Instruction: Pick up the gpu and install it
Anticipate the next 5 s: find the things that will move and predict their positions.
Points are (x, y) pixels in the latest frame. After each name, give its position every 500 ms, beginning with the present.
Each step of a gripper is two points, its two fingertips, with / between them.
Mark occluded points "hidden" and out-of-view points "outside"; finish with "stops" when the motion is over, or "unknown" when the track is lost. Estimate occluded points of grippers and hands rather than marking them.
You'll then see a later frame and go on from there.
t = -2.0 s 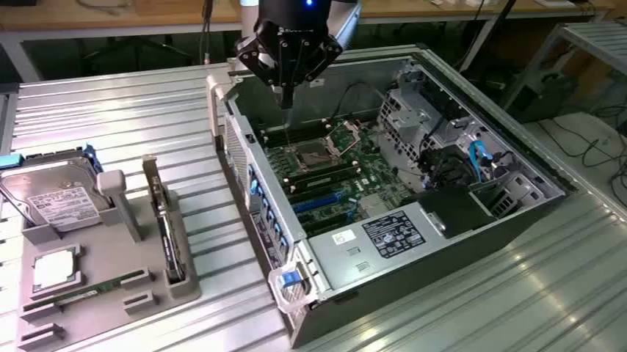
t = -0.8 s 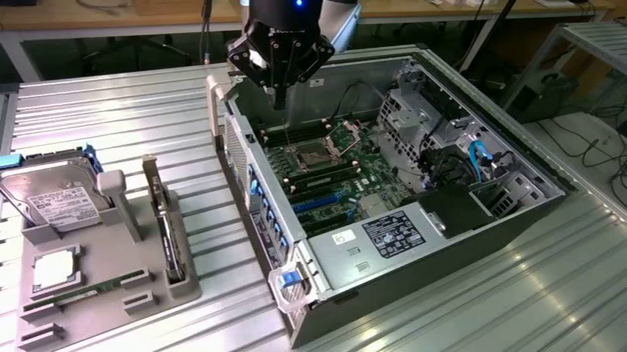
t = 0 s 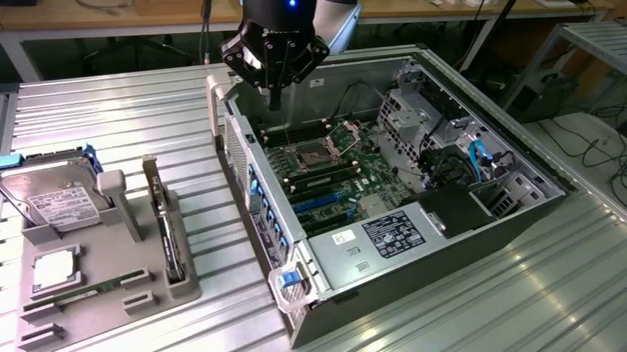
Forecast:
gripper: (273, 107)/(273, 107) (270, 107)/(270, 107) (267, 108)/(266, 108) (263, 109)/(262, 109) (258, 111)/(258, 111) (255, 113)/(254, 113) (253, 116)/(252, 116) (251, 119)/(251, 119) (251, 122)/(250, 122) (250, 125)/(250, 125) (249, 127)/(248, 127)

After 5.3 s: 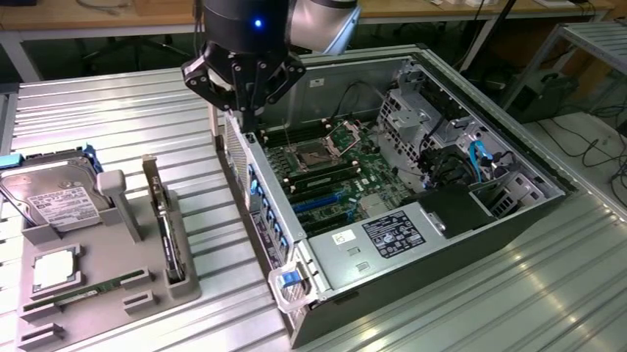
gripper: (248, 128)/(247, 128) (246, 129)/(245, 129) (242, 130)/(242, 130) (237, 132)/(237, 132) (234, 133)/(233, 133) (229, 135)/(229, 135) (222, 136)/(222, 136) (219, 137)/(218, 137) (214, 138)/(214, 138) (209, 139)/(209, 139) (202, 140)/(202, 140)

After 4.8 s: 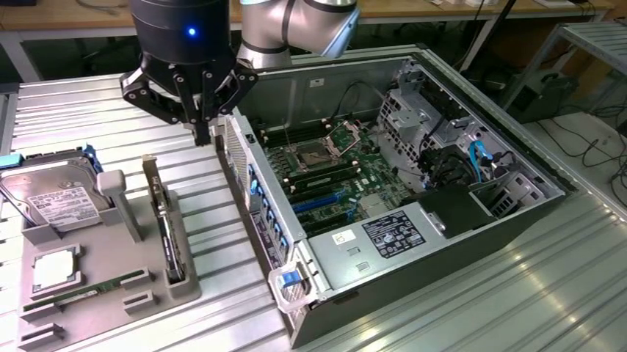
gripper: (205, 139)/(205, 140) (195, 141)/(195, 142) (188, 143)/(187, 143) (179, 145)/(179, 145) (166, 147)/(166, 148) (157, 150)/(156, 150) (147, 152)/(146, 152) (136, 154)/(136, 154) (131, 156)/(131, 156) stops

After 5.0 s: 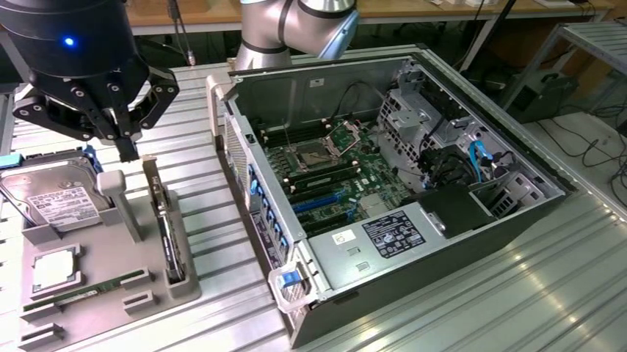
gripper: (131, 156)/(130, 156) (158, 149)/(101, 162) (159, 153)/(103, 166) (159, 154)/(104, 167) (159, 156)/(104, 169) (160, 158)/(105, 171) (161, 160)/(107, 173) (161, 162)/(108, 175) (162, 164)/(109, 177) stops

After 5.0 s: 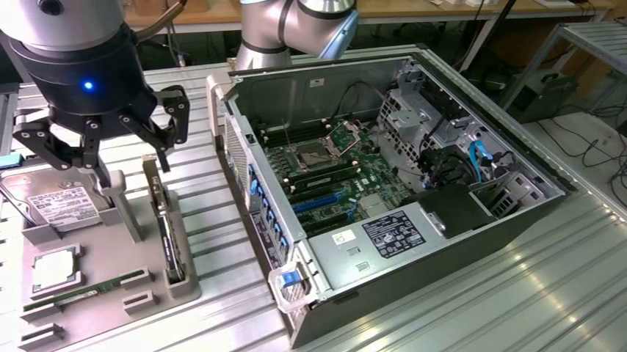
gripper: (163, 168)/(110, 181) (163, 169)/(111, 183) (164, 171)/(112, 184) (164, 173)/(113, 186) (165, 175)/(114, 188) (166, 178)/(115, 191) (167, 182)/(118, 195) (168, 185)/(119, 198) (169, 188)/(120, 201) (170, 191)/(122, 204) (171, 193)/(123, 206)

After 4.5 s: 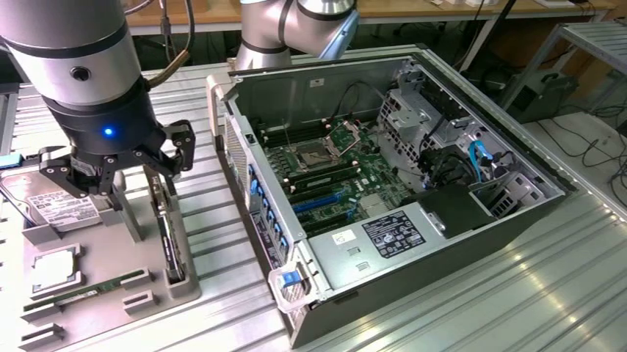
gripper: (170, 191)/(122, 204) (171, 193)/(123, 206) (172, 196)/(125, 210) (173, 200)/(127, 213) (174, 203)/(128, 216) (175, 207)/(130, 220) (177, 210)/(133, 223) (179, 218)/(136, 232) (181, 224)/(138, 237) (182, 227)/(140, 240) (183, 229)/(141, 242)

